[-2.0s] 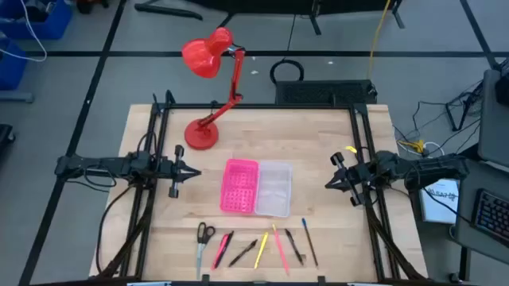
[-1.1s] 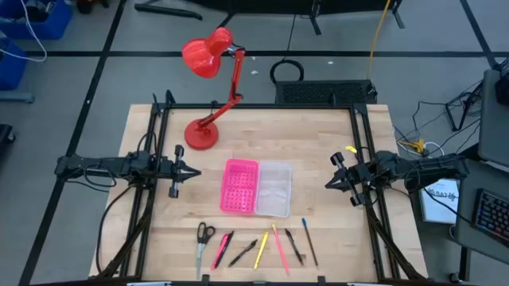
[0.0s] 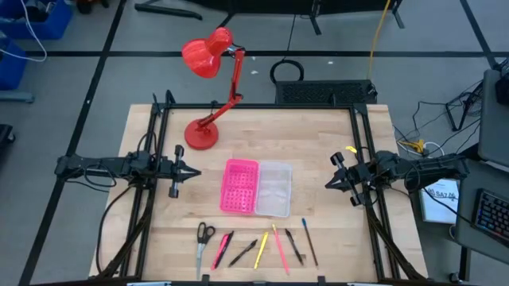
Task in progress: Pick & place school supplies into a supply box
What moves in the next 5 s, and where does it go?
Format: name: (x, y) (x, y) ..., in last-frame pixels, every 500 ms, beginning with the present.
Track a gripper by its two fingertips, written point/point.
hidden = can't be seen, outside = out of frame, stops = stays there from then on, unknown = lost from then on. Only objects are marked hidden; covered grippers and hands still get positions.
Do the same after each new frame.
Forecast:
robot's left gripper: (201, 172)/(201, 174) (201, 172)/(201, 174) (201, 172)/(201, 174) (200, 170)/(200, 172) (201, 164)/(201, 165) (207, 171)/(207, 171) (213, 209)/(213, 209) (206, 226)/(211, 228) (201, 227)/(213, 230) (202, 229)/(212, 231) (201, 232)/(211, 234)

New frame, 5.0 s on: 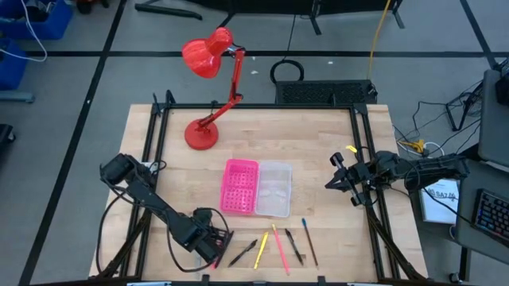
black-handled scissors: (203, 246) (204, 246) hidden hidden hidden (273, 191) (277, 187) (275, 185) (272, 189) stops
robot's left gripper: (201, 232)/(211, 234) (206, 228)/(212, 229) (209, 228)/(212, 229) (214, 220)/(217, 221) (254, 195)/(257, 195) (278, 173)/(281, 174) (283, 175)/(286, 176) (276, 175)/(278, 176) (273, 177)/(278, 178) (273, 173)/(282, 175) (270, 177)/(276, 180)

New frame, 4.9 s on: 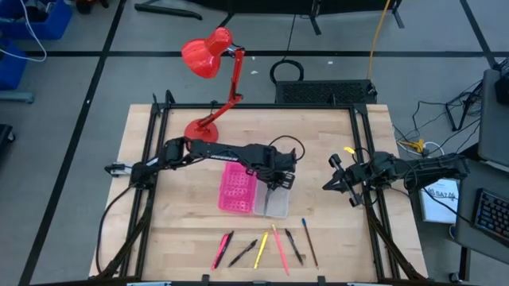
robot's left gripper: (271, 178)/(277, 180) (269, 190)/(274, 194) (267, 187)/(272, 191) (264, 187)/(270, 191) (264, 187)/(270, 191) (267, 191)/(272, 195) (269, 193)/(273, 196) (274, 192)/(275, 192) (273, 188)/(274, 189) (272, 192)/(274, 194) (270, 189)/(276, 192)

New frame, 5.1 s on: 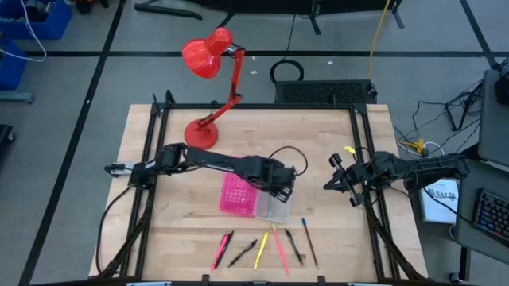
robot's left gripper: (271, 184)/(276, 187) (250, 150)/(250, 150) (220, 167)/(220, 167) (199, 183)/(199, 183) (194, 187)/(194, 188) (195, 162)/(195, 164) (194, 157)/(194, 157) (196, 161)/(196, 163) stops
robot's right gripper: (322, 189)/(322, 189) (322, 190)/(322, 190) (324, 187)/(324, 187) (320, 181)/(320, 181) (310, 169)/(310, 169) (304, 203)/(304, 203) (302, 220)/(302, 219) (300, 223)/(309, 218) (300, 226)/(310, 220) (310, 221)/(315, 218) (312, 220)/(313, 219)

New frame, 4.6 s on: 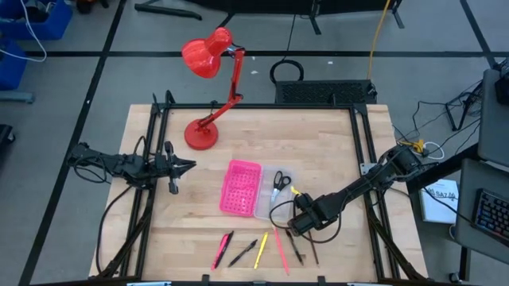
brown pencil with blue eraser: (312, 241) (313, 237) (307, 225) (277, 194) (274, 187) (275, 192) stops
robot's right gripper: (311, 220)/(314, 218) (309, 221)/(310, 220) (299, 208)/(299, 208) (273, 169)/(273, 169) (272, 169)/(272, 170) (272, 173)/(272, 173) (272, 178)/(275, 177) (264, 175)/(267, 175) (266, 177)/(267, 177) (278, 167)/(278, 167) (297, 167)/(297, 167)

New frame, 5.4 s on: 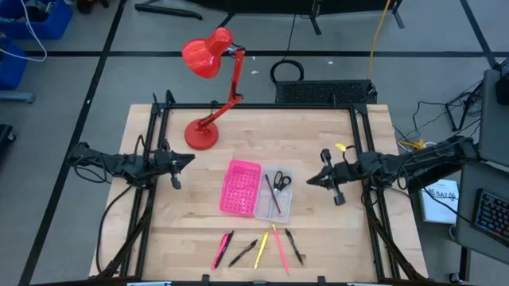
robot's left gripper: (194, 155)/(195, 157) (195, 155)/(195, 157) (196, 159)/(197, 161) (197, 159)/(198, 161) (210, 181)/(210, 181) (225, 235)/(226, 235) (225, 239)/(229, 244) (218, 232)/(224, 238) (212, 232)/(219, 236) (211, 240)/(218, 243) (214, 241)/(217, 243)
robot's right gripper: (307, 181)/(307, 181) (315, 179)/(315, 179) (314, 179)/(314, 179) (325, 177)/(325, 177) stops

